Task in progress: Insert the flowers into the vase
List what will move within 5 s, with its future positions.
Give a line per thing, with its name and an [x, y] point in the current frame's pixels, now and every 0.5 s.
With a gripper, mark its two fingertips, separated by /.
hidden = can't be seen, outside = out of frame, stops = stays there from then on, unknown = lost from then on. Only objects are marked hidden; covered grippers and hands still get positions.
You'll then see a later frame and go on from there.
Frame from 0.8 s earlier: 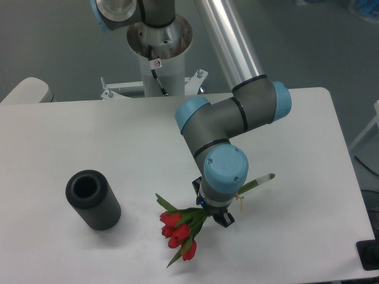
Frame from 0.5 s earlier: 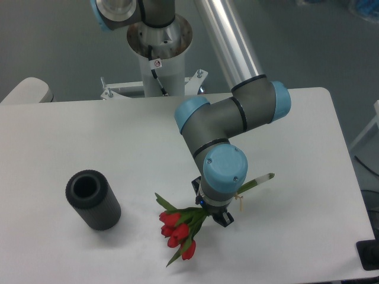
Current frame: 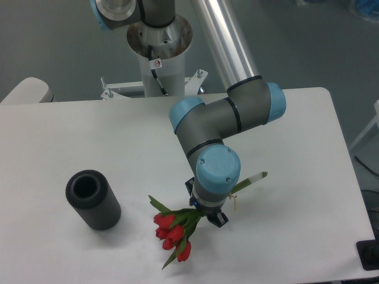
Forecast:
red tulip bouquet: [189, 223] [168, 234] [135, 260] [89, 260] [58, 226] [37, 198] [31, 181] [28, 177] [35, 181] [41, 184] [45, 182]
gripper: [204, 212]/[201, 209] [182, 217]/[180, 216] [156, 248]/[154, 246] [117, 254]/[116, 252] [80, 233]/[79, 231] [46, 192]/[44, 189] [38, 180]/[36, 176] [36, 178]/[34, 175] [48, 182]/[46, 178] [57, 188]/[55, 183] [63, 190]/[60, 183]

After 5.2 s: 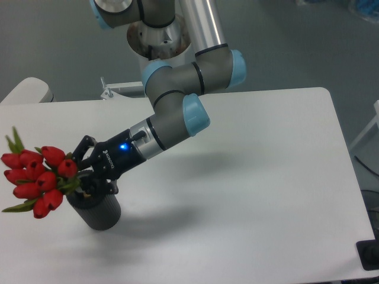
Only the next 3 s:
red tulip bouquet: [46, 180] [71, 191] stops
gripper: [66, 193]/[60, 179] [85, 200]/[71, 171] [119, 204]/[98, 170] [170, 215]/[144, 184] [215, 231]/[185, 205] [240, 232]/[210, 210] [249, 220]/[225, 195]

